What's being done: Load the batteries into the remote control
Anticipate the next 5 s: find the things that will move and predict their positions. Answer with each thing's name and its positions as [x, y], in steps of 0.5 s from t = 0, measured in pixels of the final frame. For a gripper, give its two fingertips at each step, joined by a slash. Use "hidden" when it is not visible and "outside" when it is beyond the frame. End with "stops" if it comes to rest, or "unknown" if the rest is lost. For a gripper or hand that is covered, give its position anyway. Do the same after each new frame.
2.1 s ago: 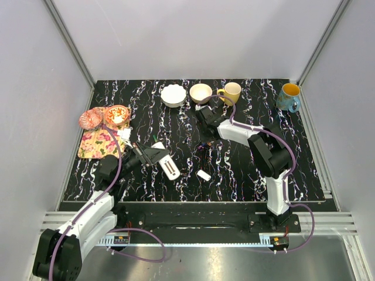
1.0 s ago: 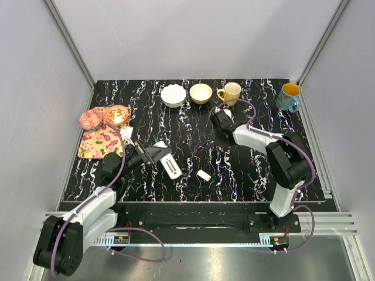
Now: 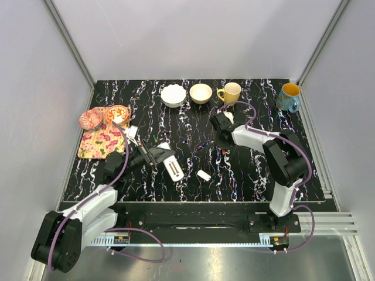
red-orange battery: [223, 152] [224, 142] [224, 140] [224, 140] [224, 140] hidden hidden [225, 140] [225, 141] stops
right gripper: [220, 149]/[227, 148] [224, 140]/[230, 143] [226, 137]/[231, 143] [227, 137]/[233, 143] [221, 140]/[229, 141] [217, 143]/[226, 143] [217, 143]/[227, 143] [218, 141]/[228, 141] [220, 141]/[229, 142] [221, 140]/[230, 143] [223, 139]/[232, 147]

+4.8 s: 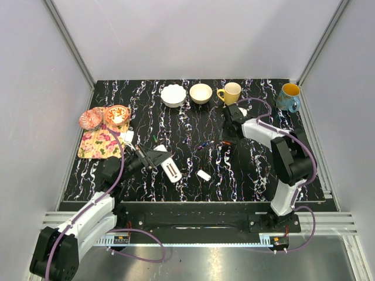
white remote control: [167, 164] [167, 164] [167, 164] [167, 164] [167, 164] [167, 165] [168, 165] [168, 165] [169, 164] [174, 160] [184, 153]
red-orange battery: [226, 143] [228, 147] [228, 151] [227, 151] [227, 152] [228, 153] [229, 154] [230, 155] [228, 154] [221, 151] [205, 153]
left gripper: [172, 154]/[168, 157] [171, 154]/[167, 157] [171, 154]/[167, 157] [171, 154]/[167, 158] [171, 155]/[167, 158] [171, 155]/[167, 158] [172, 155]/[168, 159] [172, 155]/[168, 159] [173, 154]/[169, 158] [178, 150]/[174, 154] [187, 143]/[183, 147]
right gripper: [222, 140]/[231, 143] [225, 142]/[233, 151] [227, 147]/[233, 155] [226, 145]/[234, 154] [226, 146]/[233, 149] [226, 149]/[233, 149] [225, 152]/[232, 152] [226, 153]/[233, 152] [226, 152]/[231, 151] [221, 150]/[225, 151] [207, 155]/[210, 158]

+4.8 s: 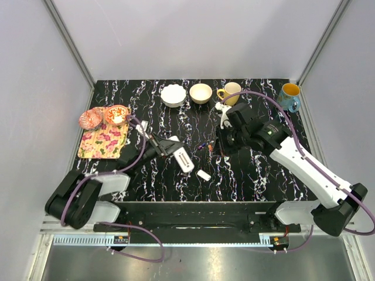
white remote control: [181, 154] [189, 152] [191, 153] [191, 154] [191, 155] [192, 156] [193, 157] [193, 158] stops
red-orange battery: [210, 148] [198, 160] [194, 160] [193, 159] [193, 160] [194, 160] [195, 161] [196, 163] [195, 163] stops
left gripper: [184, 144]/[180, 148] [192, 142]/[188, 147] [194, 143]/[189, 148] [194, 144]/[190, 148] [194, 145]/[190, 149] [194, 146]/[190, 150] [194, 147]/[191, 151] [195, 148]/[191, 152] stops
right gripper: [212, 150]/[215, 153] [199, 162]/[203, 164] [194, 163]/[198, 165] [193, 162]/[197, 164] [194, 162]/[197, 164] [195, 162]/[198, 164] [195, 162]/[199, 164] [195, 164]/[199, 166] [195, 165]/[198, 167] [193, 165]/[198, 165] [191, 162]/[198, 161]

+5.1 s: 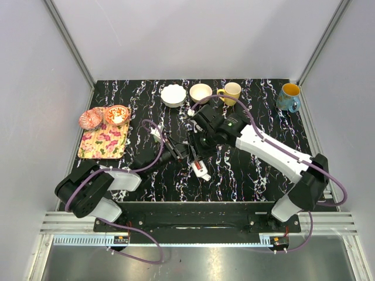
right gripper: [190, 162]/[198, 160] [204, 155]/[212, 161] [203, 157]/[210, 162] [197, 162]/[203, 162] [192, 166]/[197, 163] [191, 167]/[195, 163] [190, 167]/[195, 163] [190, 167]/[194, 164] [189, 167]/[193, 164] stops

